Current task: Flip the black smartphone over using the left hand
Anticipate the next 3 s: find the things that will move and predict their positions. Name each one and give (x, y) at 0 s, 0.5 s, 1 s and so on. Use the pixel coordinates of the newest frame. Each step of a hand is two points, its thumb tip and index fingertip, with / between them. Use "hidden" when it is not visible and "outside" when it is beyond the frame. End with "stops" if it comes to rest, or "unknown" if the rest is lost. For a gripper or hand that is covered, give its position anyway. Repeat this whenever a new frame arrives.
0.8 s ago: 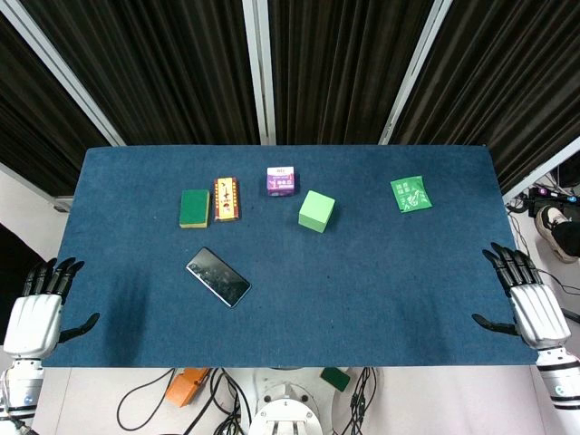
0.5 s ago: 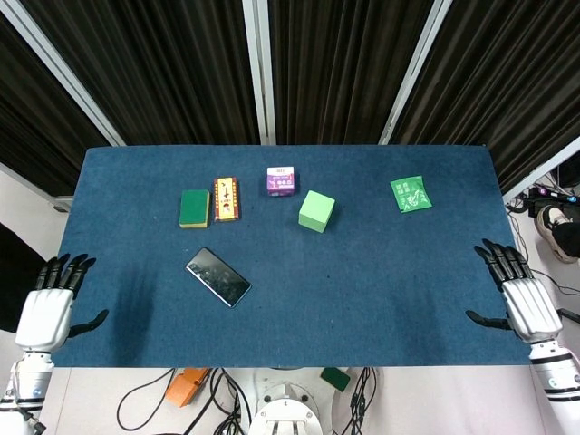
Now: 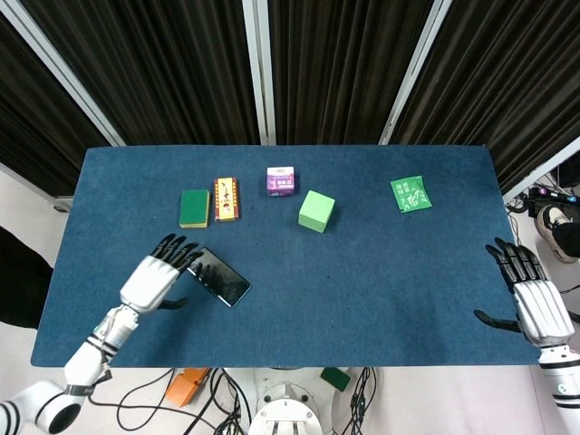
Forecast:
black smartphone: (218, 277) (218, 277) (218, 277) (218, 277) (217, 276) (221, 276) (231, 275)
left hand: (188, 300)/(203, 253) (213, 302)/(232, 262) (215, 299)/(233, 262) (215, 297)/(233, 263) (218, 294)/(235, 263) (225, 291)/(239, 265) (229, 279)/(244, 256)
right hand: (474, 311)/(486, 246) (476, 312)/(488, 247) (476, 312)/(489, 247) (477, 313)/(490, 247) (478, 314)/(491, 247) (480, 315)/(495, 250) (483, 315)/(499, 250)

